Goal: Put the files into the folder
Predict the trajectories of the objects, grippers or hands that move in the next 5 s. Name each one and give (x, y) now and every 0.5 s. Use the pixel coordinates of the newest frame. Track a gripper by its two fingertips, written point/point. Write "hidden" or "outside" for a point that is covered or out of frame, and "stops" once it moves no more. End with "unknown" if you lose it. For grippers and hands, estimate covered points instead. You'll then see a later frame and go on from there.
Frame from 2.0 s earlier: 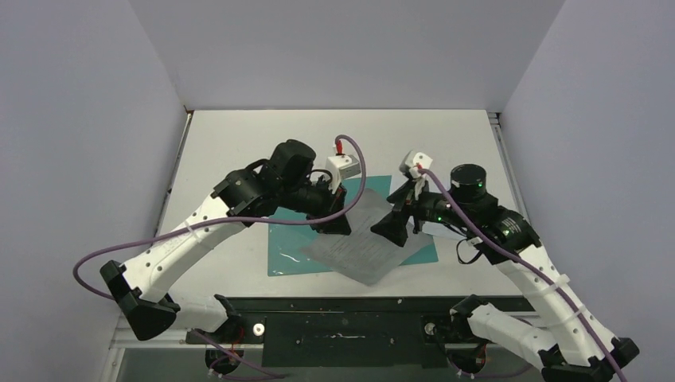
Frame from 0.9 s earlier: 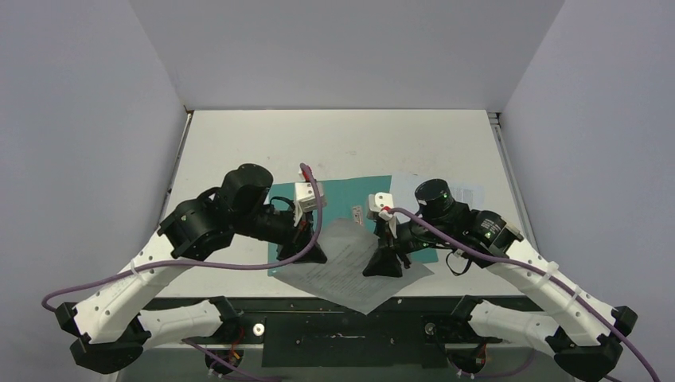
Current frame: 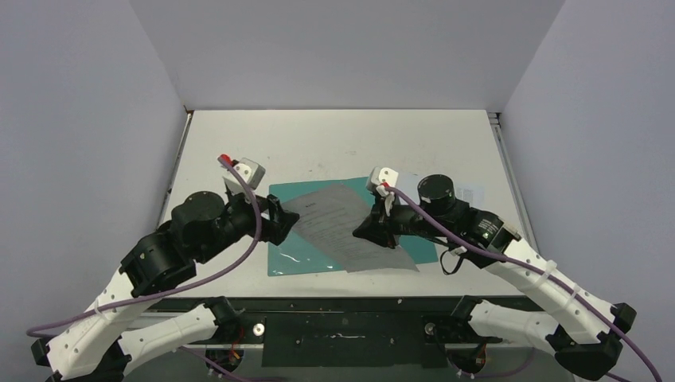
fully printed paper sheet: (344, 228) (332, 190) (342, 175) (342, 184) (337, 196) (327, 203) (320, 209) (317, 215) (312, 217) stops
robot's left gripper: (274, 201)/(298, 213) (263, 210)/(293, 213) (255, 230)/(281, 220) (256, 244)/(280, 229) (262, 250)/(285, 234) (266, 246)/(288, 231) stops
robot's right gripper: (353, 232)/(354, 229) (338, 189)/(340, 187) (341, 170)/(343, 170) (345, 181)/(346, 181) (341, 195)/(343, 195) (330, 205)/(332, 204) (322, 209)/(324, 208) (321, 214)/(323, 214) (317, 214)/(319, 214) (312, 218)/(313, 217) (313, 218)/(314, 217)

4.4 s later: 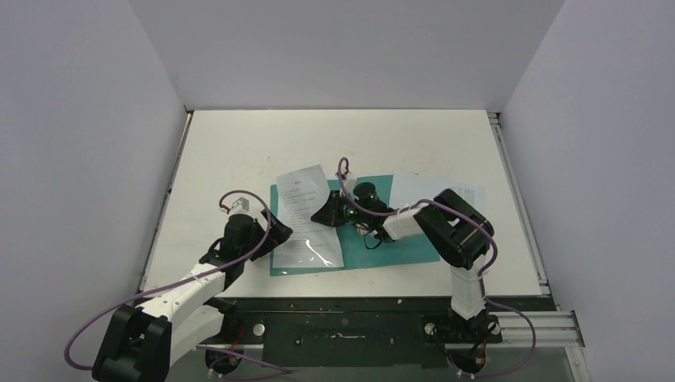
robot's left gripper: (269, 244)/(291, 230) (269, 244)/(291, 230) (270, 243)/(292, 229) (271, 241)/(293, 227) (271, 241)/(293, 227) (271, 241)/(293, 227) (267, 246)/(289, 232) (268, 244)/(292, 231) (290, 245)/(319, 242) (289, 257)/(317, 256) (291, 257)/(318, 258)
robot's right gripper: (312, 217)/(313, 217) (313, 218)/(314, 217) (313, 218)/(314, 218) (313, 223)/(314, 222) (309, 225)/(311, 225) (308, 228)/(312, 227) (316, 216)/(331, 212) (336, 199)/(355, 195) (354, 213)/(369, 210) (355, 222)/(363, 220) (356, 229)/(360, 227)

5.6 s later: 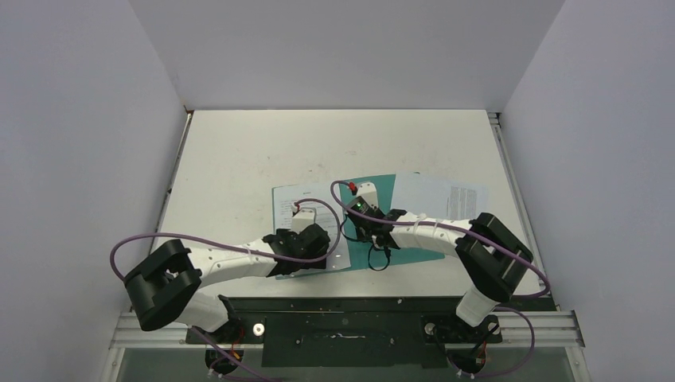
robot's left gripper: (292, 256)/(320, 258) (292, 257)/(320, 259) (293, 256)/(321, 258) (294, 256)/(321, 258) (295, 255)/(323, 257) (298, 254)/(325, 255) (298, 253)/(325, 256) (298, 254)/(325, 257) (291, 258)/(319, 261) (279, 258)/(307, 257) (288, 241)/(317, 241)
robot's right gripper: (363, 231)/(366, 230) (362, 230)/(364, 230) (362, 229)/(364, 229) (363, 228)/(365, 228) (366, 226)/(368, 226) (368, 223)/(370, 223) (373, 221)/(375, 221) (376, 200)/(381, 201) (404, 196)/(429, 201) (443, 195)/(470, 212) (470, 202)/(491, 224)

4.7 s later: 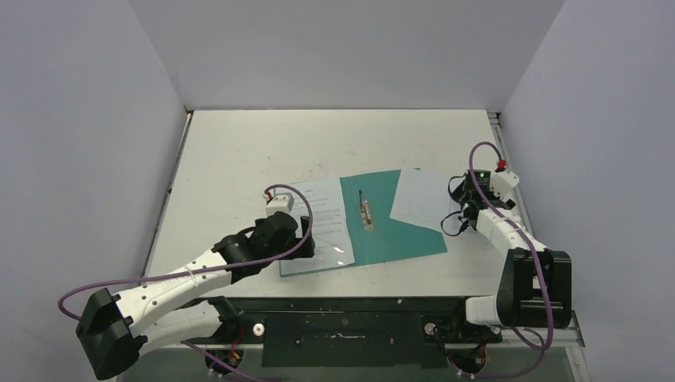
paper sheet with short text: (443, 203) (439, 200) (429, 196) (415, 192) (405, 189) (405, 189) (408, 193) (419, 204) stops
robot's left gripper: (284, 244)/(313, 244) (290, 242)/(319, 243) (293, 243)/(321, 245) (292, 243)/(321, 245) (290, 246)/(319, 248) (292, 247)/(320, 250) (293, 250)/(321, 253) (296, 250)/(324, 253) (298, 250)/(327, 253) (299, 252)/(327, 254) (320, 228)/(349, 232)
robot's right gripper: (465, 197)/(488, 217) (468, 201)/(487, 224) (454, 185)/(475, 204) (431, 183)/(455, 198) (405, 168)/(430, 182) (371, 175)/(392, 188) (367, 183)/(387, 197) (379, 199)/(402, 210) (383, 212)/(407, 221) (421, 206)/(447, 223) (431, 214)/(451, 236)

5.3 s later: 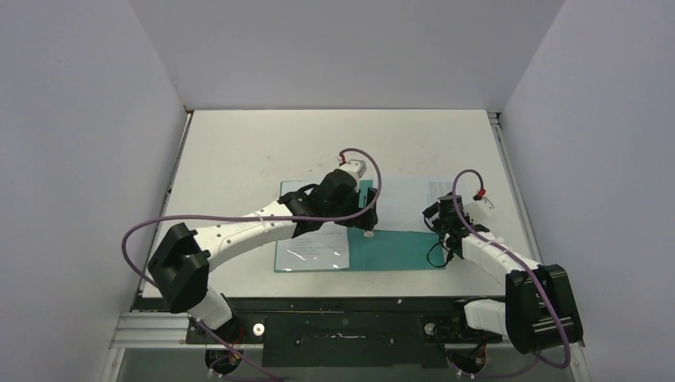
paper sheet with short text: (419, 204) (418, 203) (416, 200) (415, 197) (410, 197) (408, 197) (406, 197) (405, 197) (408, 200) (413, 202) (419, 203)
robot's left gripper: (348, 213)/(376, 220) (389, 202)/(414, 209) (392, 204)/(417, 211) (394, 212)/(417, 219) (403, 217)/(424, 224) (409, 219)/(429, 225) (406, 210)/(428, 216) (388, 171)/(410, 174) (393, 185)/(413, 189) (404, 195)/(424, 199) (406, 198)/(426, 203)
robot's right gripper: (432, 213)/(451, 236) (435, 209)/(452, 233) (440, 204)/(452, 227) (439, 201)/(448, 219) (435, 198)/(440, 210) (442, 198)/(447, 207) (438, 190)/(449, 206) (437, 192)/(449, 209) (434, 192)/(446, 209) (433, 198)/(441, 209) (436, 212)/(438, 214)

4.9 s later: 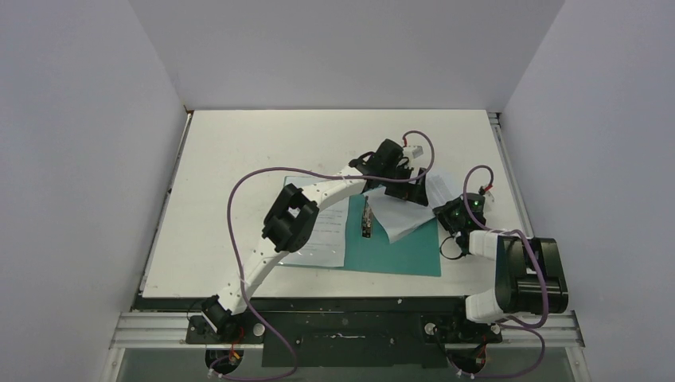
paper sheet with short text: (418, 203) (426, 204) (432, 203) (422, 201) (403, 217) (399, 222) (397, 224) stops
robot's left gripper: (407, 198)/(426, 203) (403, 184)/(424, 191) (370, 181)/(396, 189) (319, 214)/(348, 216) (298, 228)/(327, 228) (294, 229)/(323, 230) (296, 232)/(325, 233) (298, 232)/(326, 232) (298, 232)/(326, 233) (299, 232)/(328, 233) (303, 234)/(331, 236)
robot's right gripper: (436, 210)/(438, 212) (447, 202)/(449, 204) (456, 194)/(458, 196) (443, 188)/(445, 189) (418, 201)/(420, 201) (416, 205)/(419, 205) (413, 205)/(415, 206) (408, 209)/(410, 210) (404, 208)/(415, 209) (408, 207)/(428, 209) (409, 199)/(430, 203)

